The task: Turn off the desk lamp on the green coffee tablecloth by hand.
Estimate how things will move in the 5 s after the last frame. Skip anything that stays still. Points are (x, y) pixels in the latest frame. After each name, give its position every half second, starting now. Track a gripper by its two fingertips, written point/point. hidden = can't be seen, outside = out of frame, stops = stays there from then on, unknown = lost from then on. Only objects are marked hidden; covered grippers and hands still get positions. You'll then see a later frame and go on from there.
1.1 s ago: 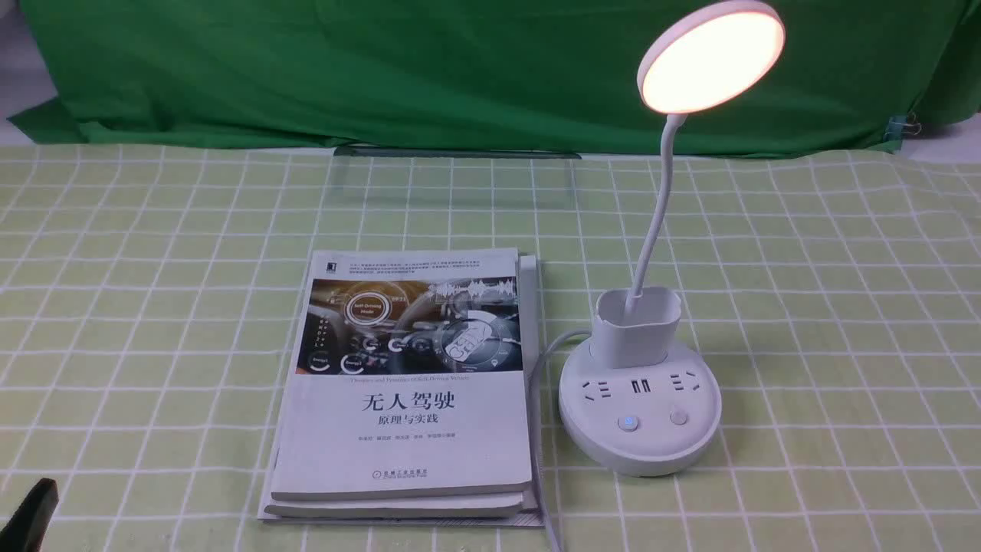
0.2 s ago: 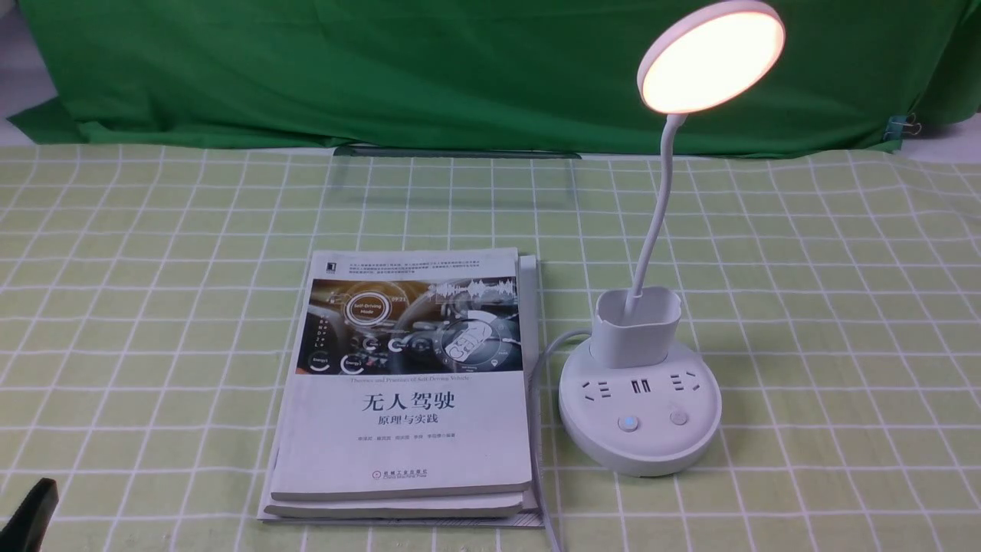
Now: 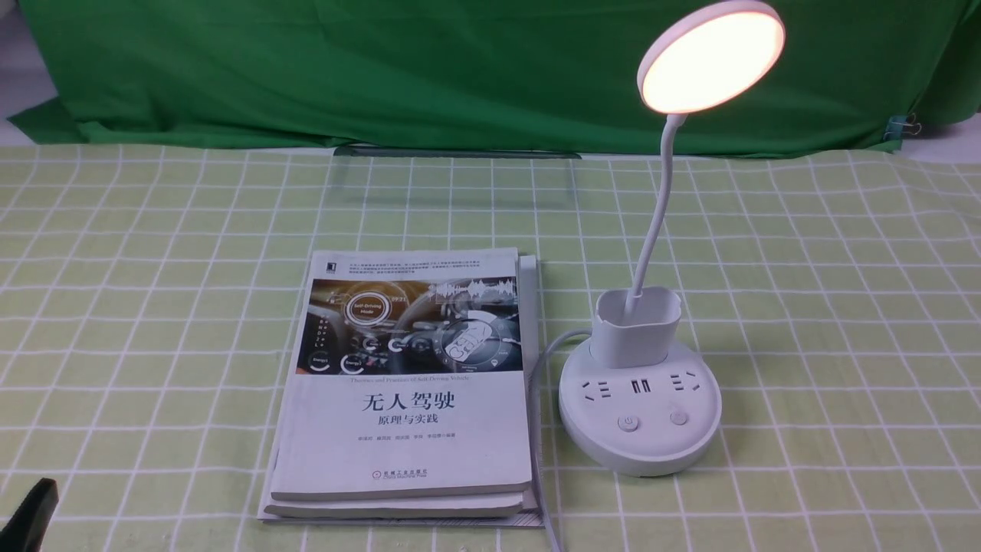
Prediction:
robot's right gripper: outside outside outside (847, 414)/(853, 413) (679, 410)/(684, 408) (675, 409)/(679, 407) (680, 373)/(685, 371) (670, 411)/(675, 409) (677, 384)/(681, 382) (680, 406)/(684, 404) (819, 470)/(825, 467)

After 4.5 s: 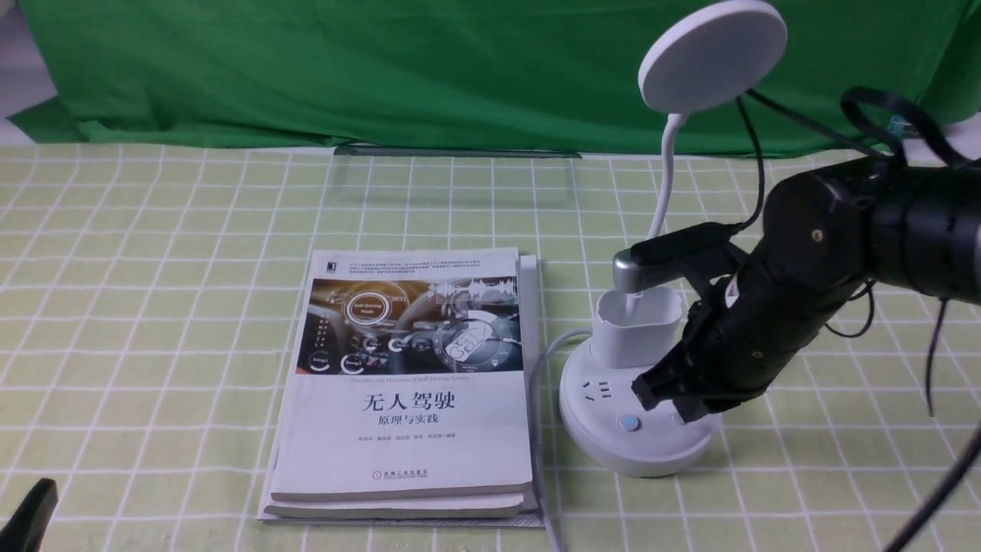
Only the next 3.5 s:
robot's right gripper: (684, 406)/(688, 403) (823, 468)/(830, 465) (885, 357)/(891, 354) outside outside outside stops

